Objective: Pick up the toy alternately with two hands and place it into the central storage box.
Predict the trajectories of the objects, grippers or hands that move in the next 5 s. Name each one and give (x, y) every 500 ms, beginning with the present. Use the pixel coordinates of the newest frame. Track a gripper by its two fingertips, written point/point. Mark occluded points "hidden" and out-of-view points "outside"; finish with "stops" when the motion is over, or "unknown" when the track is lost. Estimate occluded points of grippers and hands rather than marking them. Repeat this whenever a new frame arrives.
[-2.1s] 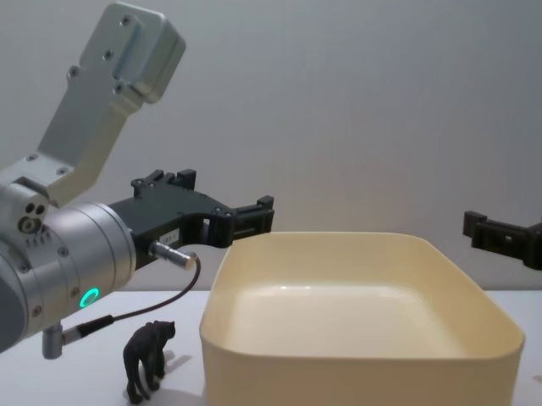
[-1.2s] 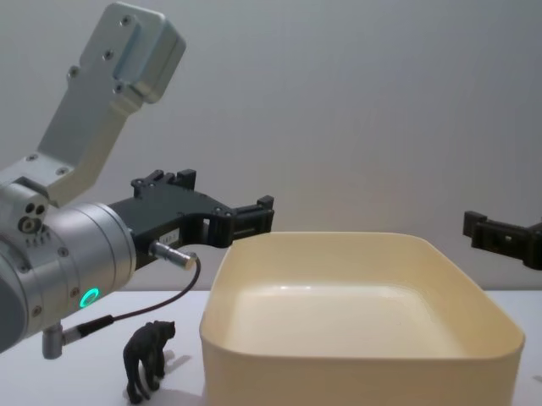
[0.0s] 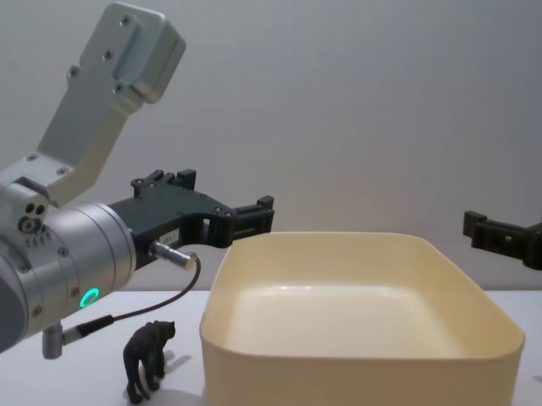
black toy panther: (148, 357) (148, 357) (148, 357) (148, 357) (148, 357) (148, 357) (148, 357) (148, 357) (145, 355) (132, 338) (114, 278)
left gripper: (268, 212)/(188, 183) (264, 221)/(185, 190) (205, 265)/(120, 241) (153, 308)/(64, 291) (131, 337)/(41, 325) (141, 345)/(54, 332) (155, 349)/(73, 334) (166, 350)/(93, 338) (165, 348)/(117, 340) (149, 331)/(127, 326) (130, 273)/(111, 268)

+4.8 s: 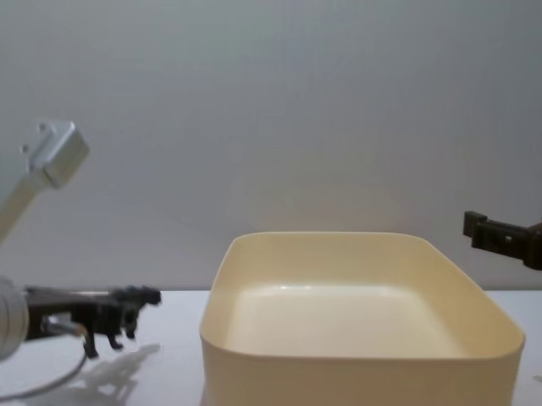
black toy panther: (119, 316) (106, 221) (165, 194) (218, 202) (260, 262) (302, 322) stops
left gripper: (135, 310)/(117, 304) (121, 218)/(103, 213) (179, 192)/(160, 188) (236, 179)/(210, 174) (294, 188)/(250, 177) (351, 197)/(289, 180) (356, 197)/(292, 181) (360, 198)/(295, 181) stops

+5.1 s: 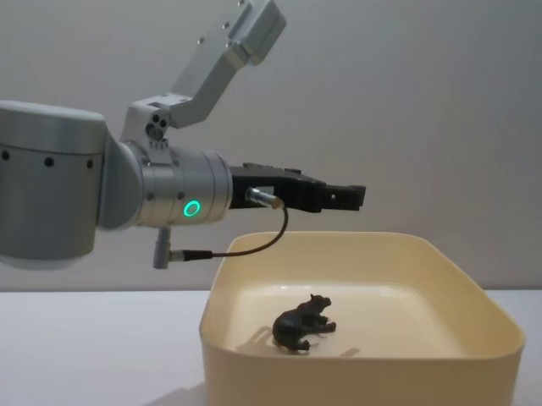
yellow toy animal: hidden hidden hidden hidden (539, 340) (540, 293) (539, 200) (484, 182) (410, 316) (395, 351) (393, 350)
right gripper: outside outside (528, 353)/(540, 334) (530, 347)/(540, 332) (535, 343)/(540, 334) outside (538, 180)/(540, 173) (473, 177)/(495, 168) (406, 196)/(450, 182) (435, 190)/(501, 173) (516, 191)/(537, 173)

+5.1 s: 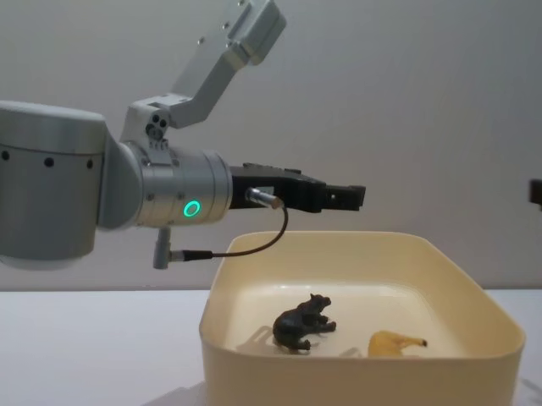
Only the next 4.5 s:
yellow toy animal: (393, 349) (393, 349) (395, 350) (393, 349) (393, 349) (393, 349) (393, 349) (393, 349) (393, 349) (378, 352)
orange toy tiger: hidden hidden hidden hidden hidden hidden hidden (540, 241) (511, 216) (413, 305)
right gripper: (534, 192)/(540, 174) outside outside outside outside outside outside outside (488, 219)/(514, 211) (405, 206)/(440, 197)

